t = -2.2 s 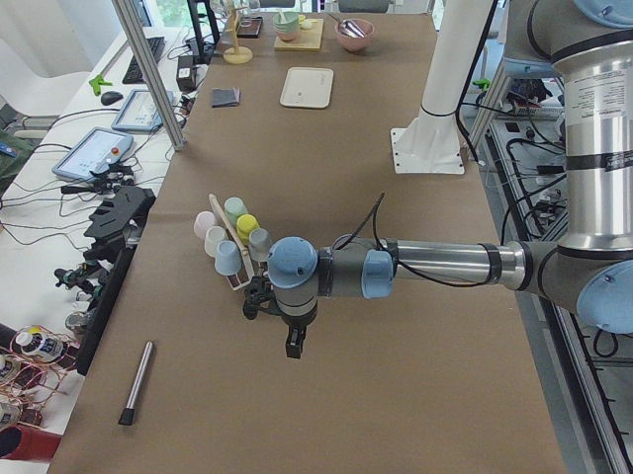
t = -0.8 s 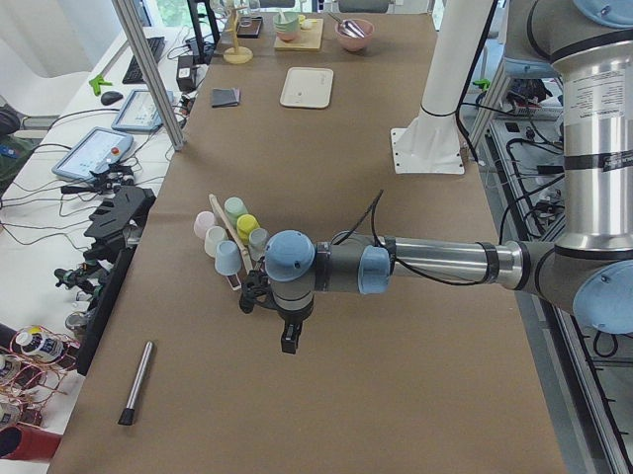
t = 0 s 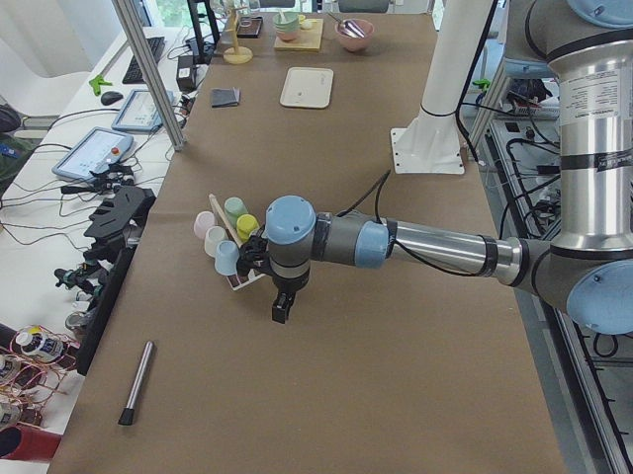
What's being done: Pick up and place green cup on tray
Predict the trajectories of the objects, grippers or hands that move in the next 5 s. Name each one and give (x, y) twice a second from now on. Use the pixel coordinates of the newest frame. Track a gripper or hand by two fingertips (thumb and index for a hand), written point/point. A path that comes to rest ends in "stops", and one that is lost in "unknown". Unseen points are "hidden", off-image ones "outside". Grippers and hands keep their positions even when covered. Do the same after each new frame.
person's hand: outside outside outside outside (5, 144)/(1, 147) (17, 146)/(12, 151) (33, 148)/(26, 155) (40, 149)/(33, 157) stops
robot's left gripper: (284, 317)/(297, 284) (263, 295)/(282, 266) (241, 254)/(266, 237) (222, 213)/(249, 211) (225, 183)/(251, 193) (230, 169)/(253, 187) (225, 155)/(245, 179) (237, 172)/(251, 195) (240, 185)/(252, 206) (238, 191)/(249, 211) (237, 194)/(248, 213)
robot's right gripper: (319, 9)/(320, 1) (318, 11)/(319, 3) (306, 21)/(308, 12) (301, 30)/(303, 21) (301, 46)/(303, 37) (299, 62)/(302, 54) (302, 67)/(305, 60) (305, 70)/(307, 66) (307, 70)/(307, 69) stops

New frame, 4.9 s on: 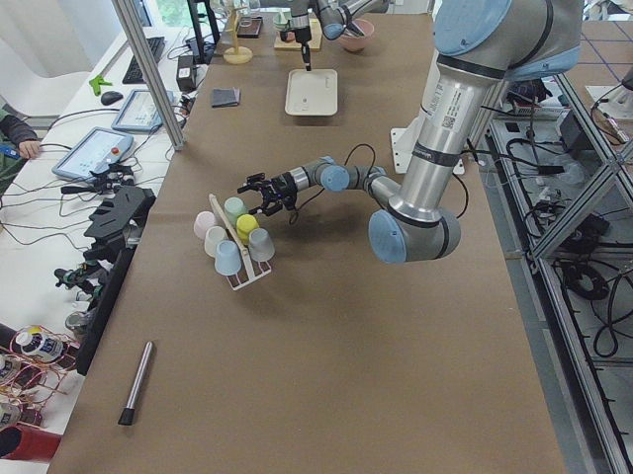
light green cup: (236, 210) (236, 210) (236, 210) (236, 210) (236, 210) (235, 209) (233, 207) (231, 206) (232, 204) (236, 201) (241, 198)
cream tray: (312, 93) (310, 117) (309, 137) (308, 147) (310, 148) (311, 150) stops
robot's left gripper: (237, 193)/(248, 213) (234, 197)/(245, 217) (232, 198)/(243, 218) (232, 200)/(242, 220) (231, 202)/(242, 221) (231, 205)/(241, 224) (229, 206)/(237, 222) (225, 206)/(231, 220) (225, 204)/(231, 219) (227, 201)/(233, 215) (233, 195)/(238, 209)
robot's right gripper: (308, 71)/(308, 71) (306, 91)/(306, 91) (306, 113)/(306, 112) (306, 120)/(306, 120) (308, 121)/(308, 120) (310, 122)/(311, 120) (300, 101)/(302, 96) (296, 59)/(297, 50) (306, 31)/(307, 22) (318, 17)/(318, 7) (326, 3)/outside

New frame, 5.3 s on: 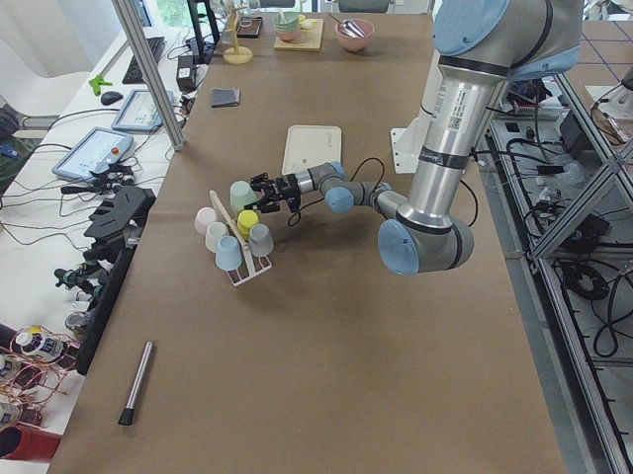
light green cup: (243, 197) (245, 182) (248, 167) (250, 150) (258, 125) (276, 125) (301, 124) (306, 124) (307, 125) hidden hidden
robot's left gripper: (239, 193)/(244, 208) (242, 192)/(246, 206) (244, 175)/(248, 190) (246, 144)/(249, 161) (254, 118)/(256, 138) (275, 114)/(279, 132) (295, 115)/(308, 122) (314, 111)/(329, 109) (307, 122)/(322, 118) (302, 126)/(317, 122) (302, 131)/(317, 127)

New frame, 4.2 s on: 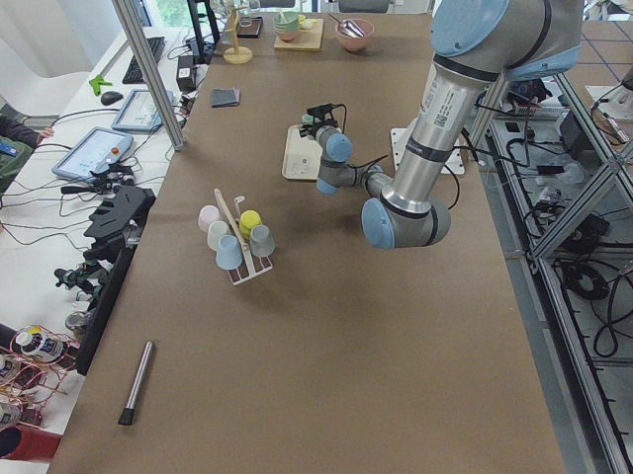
light green cup: (308, 125) hidden hidden hidden hidden (308, 146) stops
robot's left gripper: (304, 124)/(319, 120) (302, 128)/(317, 124) (303, 131)/(317, 127) (305, 131)/(319, 126) (305, 135)/(319, 129) (303, 137)/(317, 132) (301, 137)/(316, 132) (294, 140)/(315, 135) (293, 137)/(315, 133) (291, 125)/(312, 121) (263, 127)/(284, 121)

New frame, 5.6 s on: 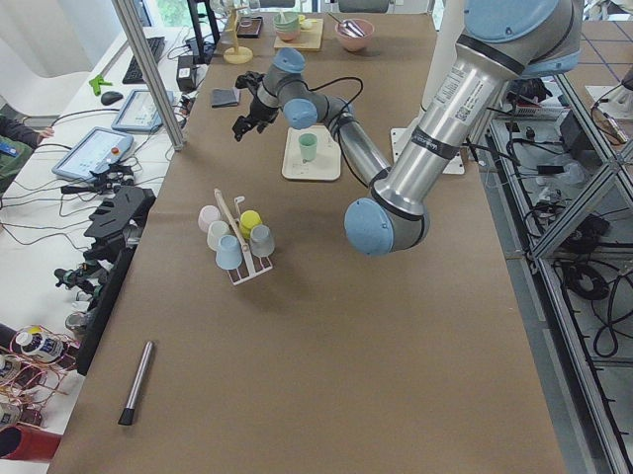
robot's left gripper: (237, 140)/(258, 133) (206, 169)/(225, 154) (213, 230)/(225, 203) (229, 308)/(242, 276) (270, 377)/(279, 339) (265, 366)/(273, 327) (260, 356)/(268, 319) (258, 354)/(266, 317) (259, 355)/(267, 318) (261, 359)/(269, 321) (262, 360)/(270, 322)

